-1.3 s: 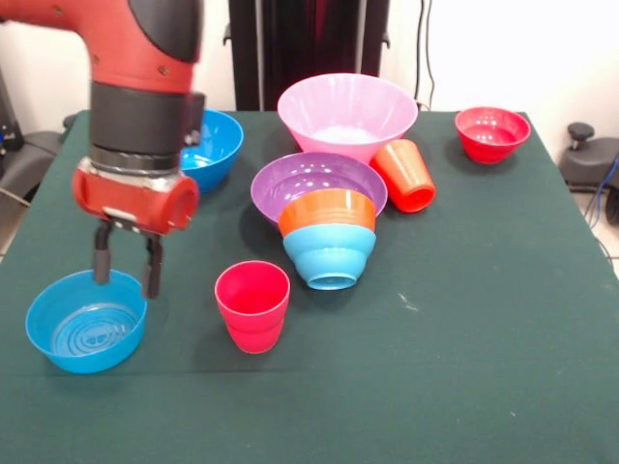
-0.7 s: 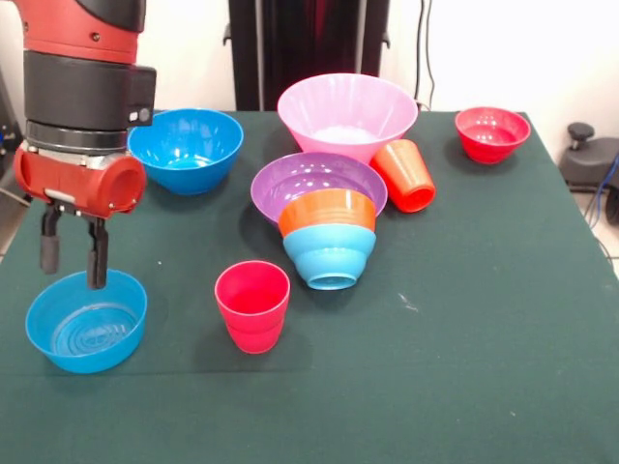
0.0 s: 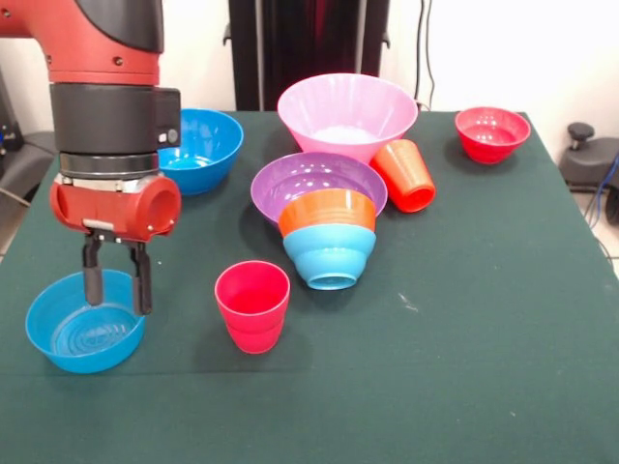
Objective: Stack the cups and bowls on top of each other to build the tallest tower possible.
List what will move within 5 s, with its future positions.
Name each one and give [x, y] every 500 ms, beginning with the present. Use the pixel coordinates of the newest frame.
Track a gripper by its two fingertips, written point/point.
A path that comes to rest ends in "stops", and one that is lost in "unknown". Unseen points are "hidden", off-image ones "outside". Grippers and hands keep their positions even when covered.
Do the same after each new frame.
light blue shallow bowl: [86, 321] [86, 321] [86, 321] [85, 321] [77, 321] [77, 321] [77, 321] [77, 321] [89, 310] [115, 296] [81, 363]
gripper: [136, 310]/[102, 301] [173, 315]/[135, 307] [203, 326]/[167, 320] [198, 329]/[165, 321] [171, 312]/[137, 303] [145, 270]/[111, 260] [145, 272]/[112, 262] [169, 290]/[138, 281] [185, 309]/[156, 301] [177, 313]/[149, 304] [121, 297]/[96, 288]

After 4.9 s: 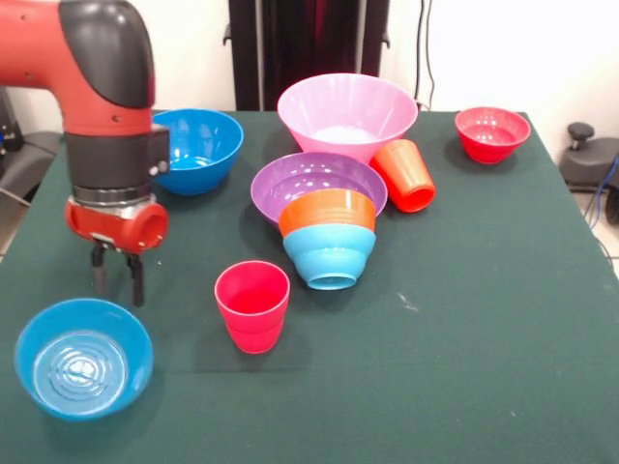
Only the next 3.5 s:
light blue shallow bowl: [84, 359] [68, 381] [65, 386] stops
gripper: [133, 302]/[107, 293] [99, 282]/[73, 272] [111, 289]/[84, 281] [133, 298]/[105, 291] [156, 307]/[128, 300] [173, 336]/[144, 329] [157, 346]/[127, 341] [161, 350]/[128, 344]

